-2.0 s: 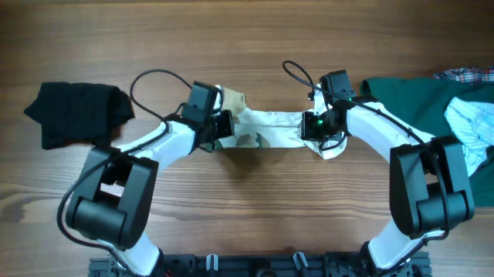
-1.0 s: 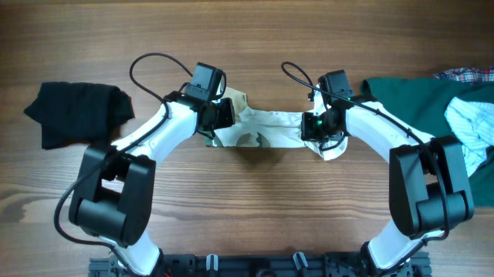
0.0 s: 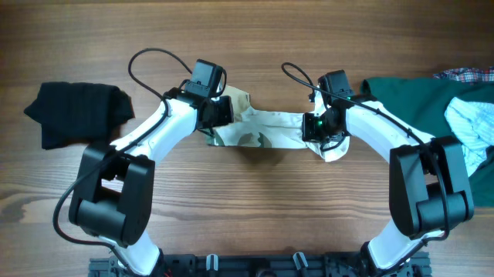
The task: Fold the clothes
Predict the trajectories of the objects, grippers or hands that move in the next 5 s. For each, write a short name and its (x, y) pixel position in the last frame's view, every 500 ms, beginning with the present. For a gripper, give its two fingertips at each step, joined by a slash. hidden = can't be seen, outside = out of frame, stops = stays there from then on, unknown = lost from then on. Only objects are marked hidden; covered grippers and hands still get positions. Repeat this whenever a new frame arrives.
white and tan camouflage shirt: (271, 127) (272, 128) (273, 127) (274, 126) (279, 126) (284, 125) stops
robot's left gripper: (222, 116)/(227, 116) (228, 121)/(238, 120) (232, 113)/(232, 113) (231, 107)/(232, 107) (251, 122)/(251, 122) (250, 114)/(250, 114) (247, 118)/(248, 118) stops
robot's right gripper: (307, 137)/(307, 137) (307, 137)/(308, 137) (307, 137)/(308, 137) (307, 137)/(308, 137) (308, 137)/(308, 137) (308, 138)/(309, 138) (284, 96)/(284, 96) (251, 125)/(252, 125) (263, 111)/(263, 111) (269, 82)/(269, 82) (252, 116)/(252, 117)

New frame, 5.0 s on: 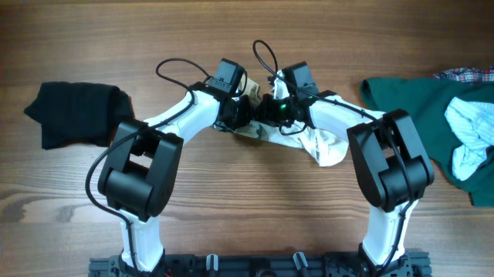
white and tan camouflage shirt: (284, 125) (276, 120) (276, 120) (274, 119) (268, 119) (256, 120) stops
robot's left gripper: (248, 122)/(249, 121) (248, 122)/(248, 122) (247, 121)/(248, 121) (221, 119)/(223, 119) (210, 128)/(210, 128) (196, 133)/(197, 133) (193, 122)/(198, 121) (210, 112)/(211, 112) (214, 98)/(214, 98) (213, 109)/(213, 109) (219, 107)/(219, 107)
robot's right gripper: (252, 116)/(252, 117) (244, 90)/(244, 90) (274, 82)/(274, 82) (310, 128)/(310, 128) (313, 142)/(313, 142) (328, 132)/(330, 132) (319, 117)/(321, 117) (282, 119)/(283, 119) (287, 132)/(287, 132) stops

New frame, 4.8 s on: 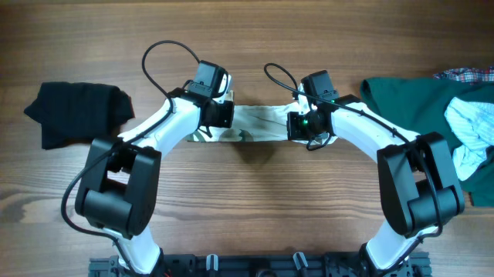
white and tan camouflage shirt: (255, 122) (255, 122) (255, 121) (255, 121) (253, 120) (253, 119) (253, 119) (258, 119) (238, 119) (244, 122) (258, 125)
robot's left gripper: (224, 116)/(224, 116) (204, 89)/(204, 89) (220, 113)/(220, 113) (219, 109)/(219, 109) (207, 88)/(207, 88) (179, 105)/(200, 102) (179, 127)/(207, 113) (210, 123)/(214, 121) (192, 103)/(192, 103) (228, 111)/(228, 111) (265, 127)/(266, 127)
robot's right gripper: (290, 133)/(291, 133) (291, 133)/(291, 133) (290, 133)/(291, 133) (290, 133)/(291, 133) (291, 133)/(291, 133) (288, 133)/(292, 134) (282, 134)/(292, 134) (282, 134)/(292, 134) (294, 117)/(305, 116) (305, 116)/(316, 115) (325, 115)/(336, 118)

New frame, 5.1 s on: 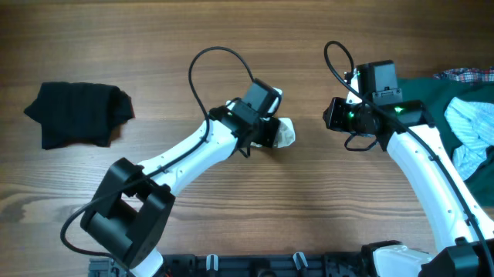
robot's left gripper: (268, 128)/(272, 130) (248, 125)/(273, 134) (207, 112)/(209, 112) (206, 114)/(208, 113) (205, 114)/(209, 113) (205, 114)/(209, 113) (205, 114)/(209, 113) (205, 114)/(209, 113) (198, 113)/(217, 110) (219, 123)/(239, 121) (221, 122)/(241, 121)
robot's right gripper: (325, 115)/(336, 118) (321, 115)/(327, 116) (259, 133)/(259, 133) (265, 98)/(266, 98) (261, 118)/(270, 115) (261, 119)/(269, 115) (279, 111)/(279, 111) (289, 120)/(296, 123) (286, 108)/(292, 109) (276, 133)/(284, 135) (276, 134)/(284, 135)

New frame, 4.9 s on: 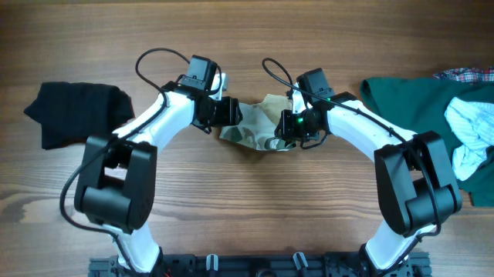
white and tan camouflage shirt: (259, 125) (262, 125) (261, 125) (201, 97) (135, 94) (78, 100) (56, 110) (65, 117) (65, 121) (66, 125) (66, 129)
robot's left gripper: (220, 120)/(241, 118) (239, 121)/(249, 121) (238, 115)/(239, 115) (188, 90)/(188, 90) (114, 82)/(114, 82) (57, 92)/(57, 92) (15, 114)/(33, 93) (27, 131)/(44, 102) (13, 144)/(31, 112) (66, 110)/(66, 110) (82, 108)/(90, 98)
robot's right gripper: (276, 133)/(284, 134) (277, 134)/(285, 135) (277, 137)/(286, 138) (273, 122)/(286, 117) (275, 121)/(287, 117) (276, 124)/(289, 121) (277, 126)/(289, 123) stops

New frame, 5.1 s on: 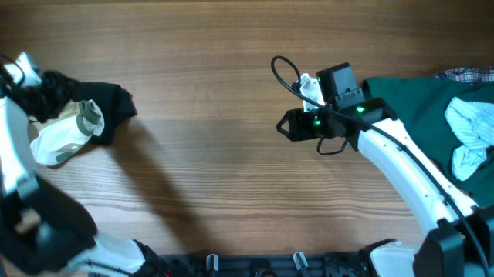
robot's left gripper: (73, 97)/(83, 85) (121, 109)/(169, 111) (121, 110)/(171, 112) (121, 110)/(171, 113) (121, 110)/(171, 112) (121, 110)/(171, 113) (121, 110)/(171, 112) (106, 125)/(155, 124) (147, 156)/(185, 162) (151, 161)/(188, 167) (151, 161)/(188, 167)
robot's right gripper: (279, 127)/(292, 125) (302, 92)/(343, 74) (295, 92)/(334, 80) (369, 118)/(421, 113) (352, 154)/(390, 158) (347, 157)/(381, 165) stops

